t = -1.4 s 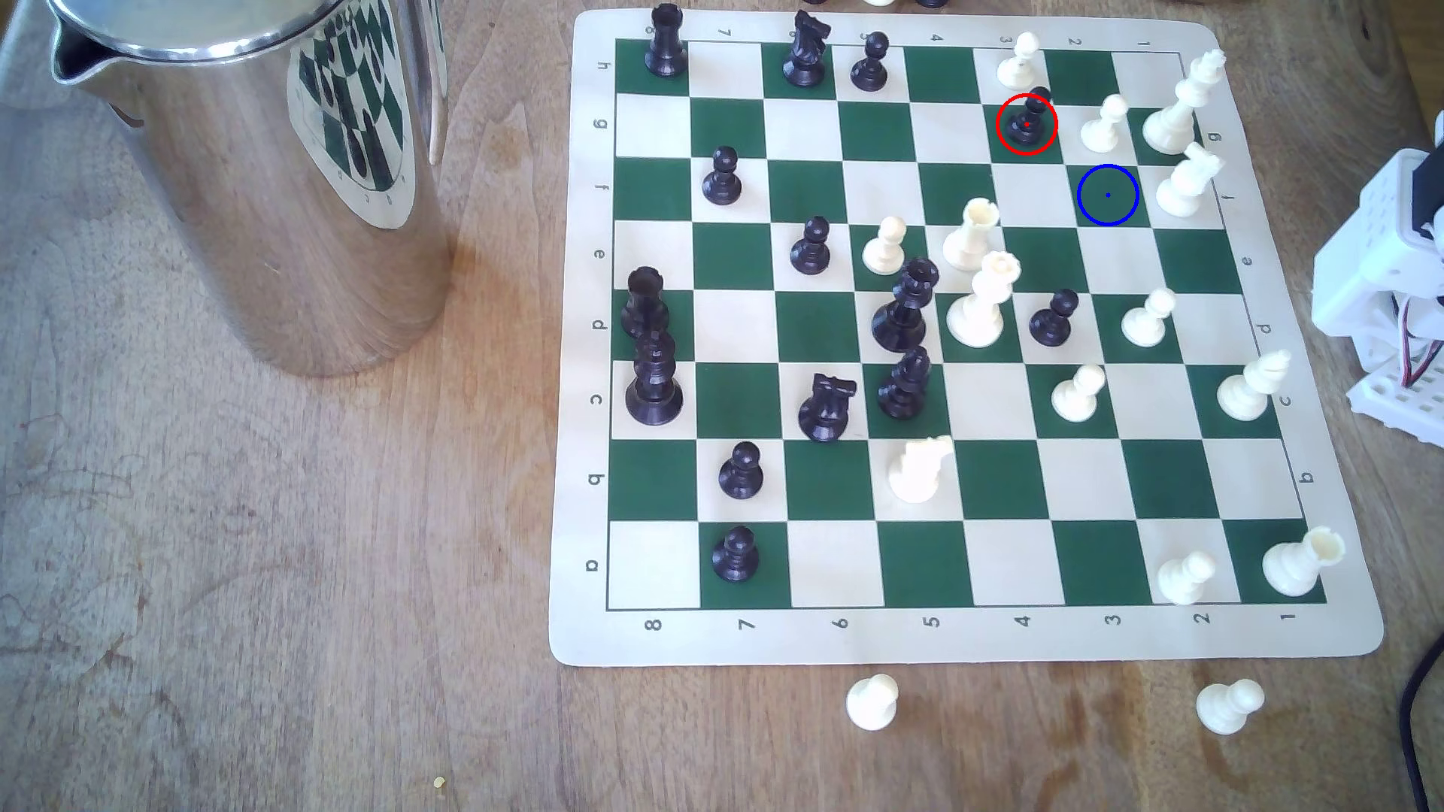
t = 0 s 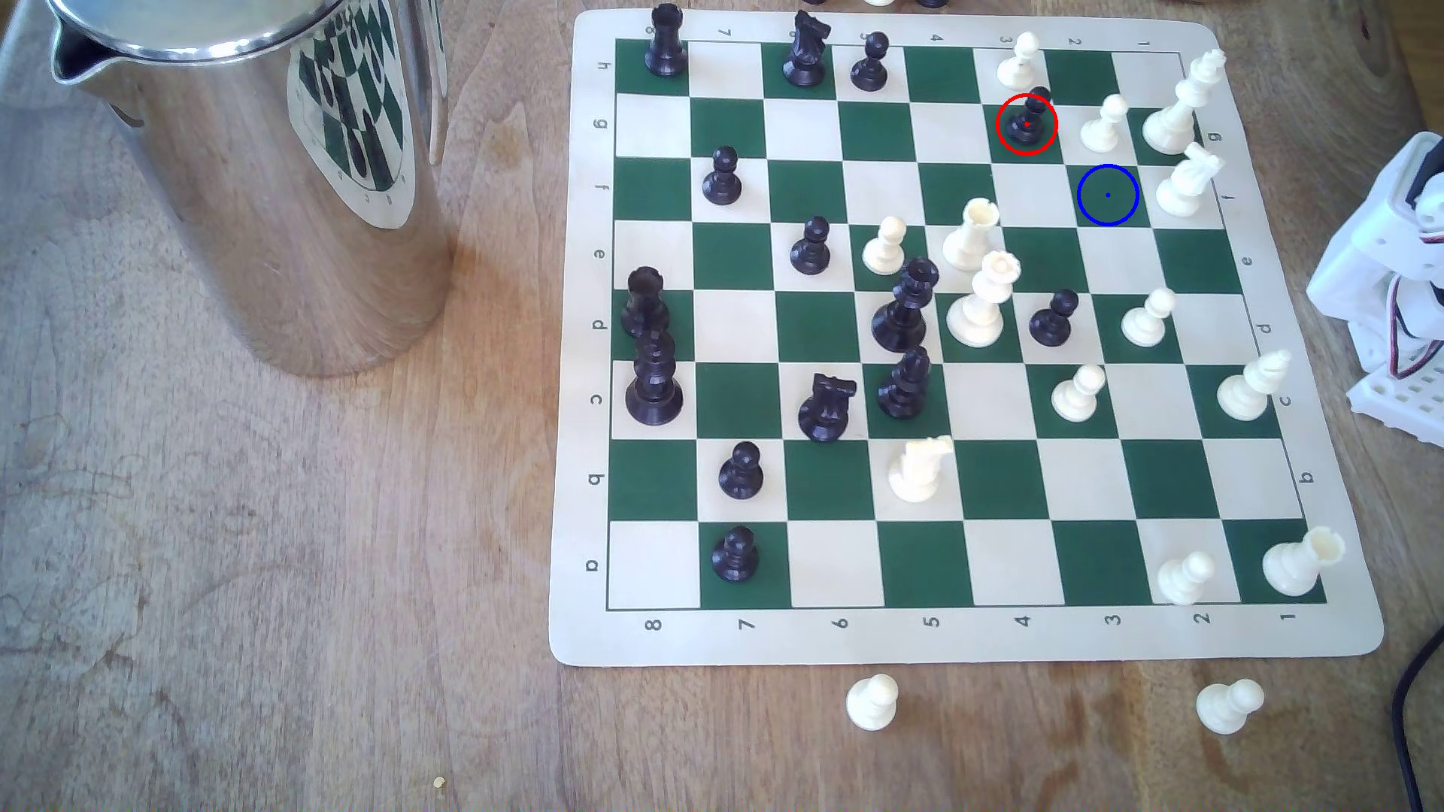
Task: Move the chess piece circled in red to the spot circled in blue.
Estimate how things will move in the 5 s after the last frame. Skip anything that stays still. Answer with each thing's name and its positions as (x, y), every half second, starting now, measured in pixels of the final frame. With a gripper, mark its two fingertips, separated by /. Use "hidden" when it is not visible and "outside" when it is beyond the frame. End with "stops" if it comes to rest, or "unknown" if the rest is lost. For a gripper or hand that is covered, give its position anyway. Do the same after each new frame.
black chess bishop: (1029, 120) (1029, 120) (1029, 120) (1029, 120) (1029, 120) (1029, 120) (1029, 120) (1029, 120) (1030, 120) (1043, 114) (1080, 99)
gripper: outside outside (1134, 21)/(1149, 8) (1082, 64)/(1104, 44) (1061, 106)/(1080, 86) (1046, 124)/(1057, 112) (1040, 122)/(1058, 104) (1020, 133)/(1039, 113) (1016, 130)/(1022, 124) (1016, 130)/(1022, 124) (1064, 96)/(1070, 89)

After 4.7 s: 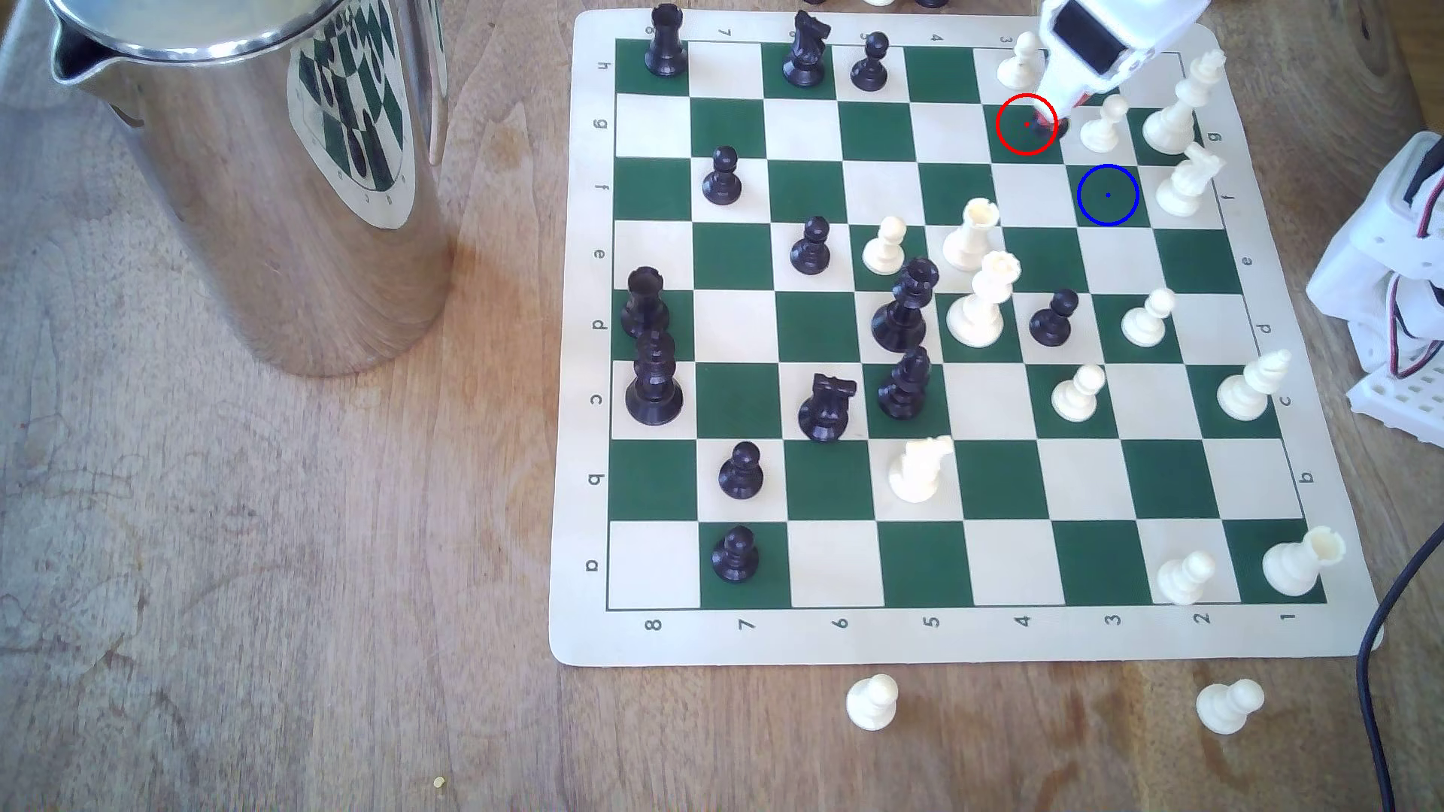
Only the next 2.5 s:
black chess bishop: (1051, 111) (1098, 108) (1127, 167) (1112, 186) stops
gripper: (1039, 122)/(1045, 115) (1089, 110)/(1095, 103) (1117, 168)/(1123, 161) (1097, 185)/(1103, 178) (1098, 196)/(1104, 188) (1110, 206)/(1125, 186)

